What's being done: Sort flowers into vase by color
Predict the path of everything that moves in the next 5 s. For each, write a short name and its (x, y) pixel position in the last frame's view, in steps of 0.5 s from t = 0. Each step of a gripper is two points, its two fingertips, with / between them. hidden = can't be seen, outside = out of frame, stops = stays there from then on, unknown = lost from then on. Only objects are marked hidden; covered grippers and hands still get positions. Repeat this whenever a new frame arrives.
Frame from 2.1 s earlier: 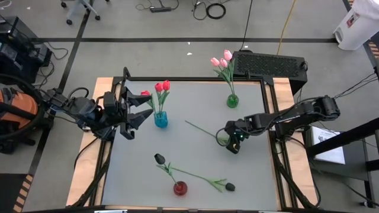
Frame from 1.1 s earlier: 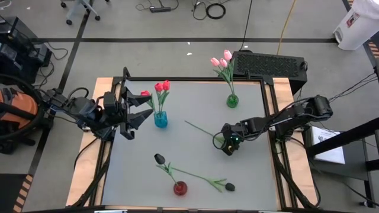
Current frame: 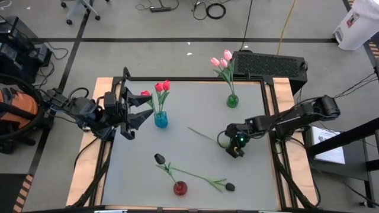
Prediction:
black tulip: (217, 142) (219, 140) (218, 129) (220, 113) (218, 107) (206, 115) (201, 119) stops
robot's left gripper: (152, 97)/(154, 110) (152, 95)/(155, 108) (147, 88)/(152, 103) (148, 79)/(155, 94) (175, 87)/(176, 96) (185, 88)/(183, 96) (188, 92)/(186, 100) (196, 100)/(194, 108) (202, 105)/(199, 112) stops
robot's right gripper: (230, 151)/(230, 151) (228, 152)/(228, 152) (224, 141)/(224, 141) (222, 120)/(222, 120) (220, 113)/(220, 113) (207, 127)/(207, 127) (205, 130)/(205, 130) stops

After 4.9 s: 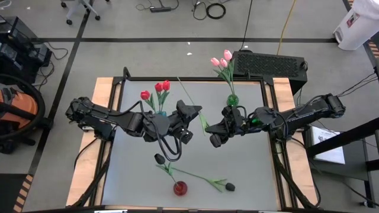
black tulip: (201, 118) (201, 118) (202, 117) (202, 117) (200, 115) (192, 107) (166, 94) (152, 103) (165, 135) (166, 163) (163, 185)
robot's left gripper: (201, 106)/(200, 110) (201, 107)/(200, 110) (201, 109)/(201, 109) (201, 109)/(201, 110) (198, 107)/(198, 107) (191, 99)/(191, 99) (163, 83)/(163, 83) (157, 105)/(157, 105) (177, 138)/(177, 139) (180, 162)/(181, 163) (161, 186)/(161, 187)
robot's right gripper: (205, 130)/(205, 130) (205, 130)/(205, 130) (205, 130)/(205, 130) (205, 128)/(205, 129) (209, 124)/(206, 127) (218, 112)/(215, 114) (216, 110)/(215, 111) (215, 105)/(215, 105) (214, 106)/(215, 105) (214, 111)/(216, 110) (214, 112)/(216, 111)

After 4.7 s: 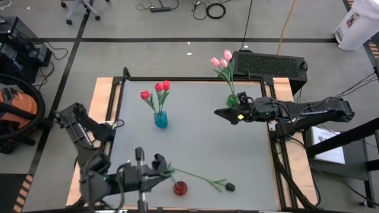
black tulip: (166, 174) (161, 192) (166, 197) (173, 188) (178, 186) (183, 186) (187, 186) (189, 185) (191, 184) stops
robot's left gripper: (172, 172)/(172, 173) (158, 190)/(158, 191) (165, 194)/(165, 195) (170, 189)/(170, 189) (176, 184)/(176, 185) (183, 188)/(183, 189) (186, 185)/(186, 185) (189, 184)/(189, 184) stops
robot's right gripper: (214, 112)/(216, 111) (214, 115)/(216, 113) (221, 149)/(218, 143) (216, 166)/(214, 159) (217, 171)/(215, 164) stops

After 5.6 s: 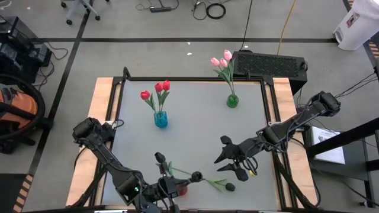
robot's left gripper: (191, 181)/(191, 181) (191, 185)/(191, 186) (190, 184)/(191, 187) (189, 184)/(191, 190) (188, 184)/(189, 191) (185, 175)/(186, 183) (186, 143)/(188, 150) (195, 135)/(196, 141) (210, 130)/(210, 135) (213, 138)/(214, 143) (213, 136)/(214, 141)

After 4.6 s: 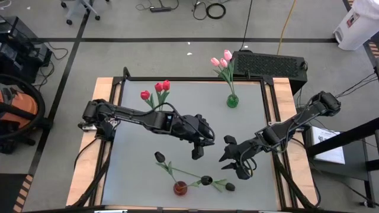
robot's left gripper: (213, 138)/(214, 143) (213, 136)/(214, 141) (213, 138)/(213, 144) (213, 142)/(214, 147) (213, 145)/(214, 150) (209, 149)/(210, 154) (208, 153)/(209, 158) (206, 158)/(207, 162) (205, 168)/(205, 173) (204, 168)/(204, 173) (203, 172)/(203, 177)
robot's right gripper: (221, 169)/(219, 162) (221, 169)/(219, 162) (220, 168)/(220, 162) (220, 168)/(220, 162) (220, 168)/(220, 162) (226, 169)/(225, 163) (232, 170)/(230, 164) (237, 165)/(234, 159) (237, 158)/(234, 151) (236, 157)/(234, 150) (233, 158)/(233, 152)

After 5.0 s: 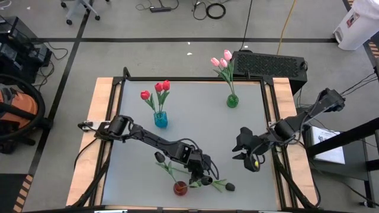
robot's left gripper: (203, 172)/(203, 177) (204, 173)/(204, 178) (205, 172)/(205, 177) (204, 172)/(204, 177) (204, 175)/(203, 180) (205, 175)/(205, 180) (208, 178)/(207, 183) (209, 178)/(209, 183) (209, 178)/(209, 183) (209, 178)/(209, 183) (210, 175)/(210, 180)
robot's right gripper: (233, 158)/(233, 152) (233, 164)/(232, 158) (234, 174)/(234, 169) (233, 179)/(234, 173) (225, 190)/(225, 184) (223, 189)/(224, 184) (223, 188)/(225, 183) (224, 186)/(225, 184) (226, 186)/(226, 186) (230, 184)/(230, 184) (233, 181)/(233, 181)

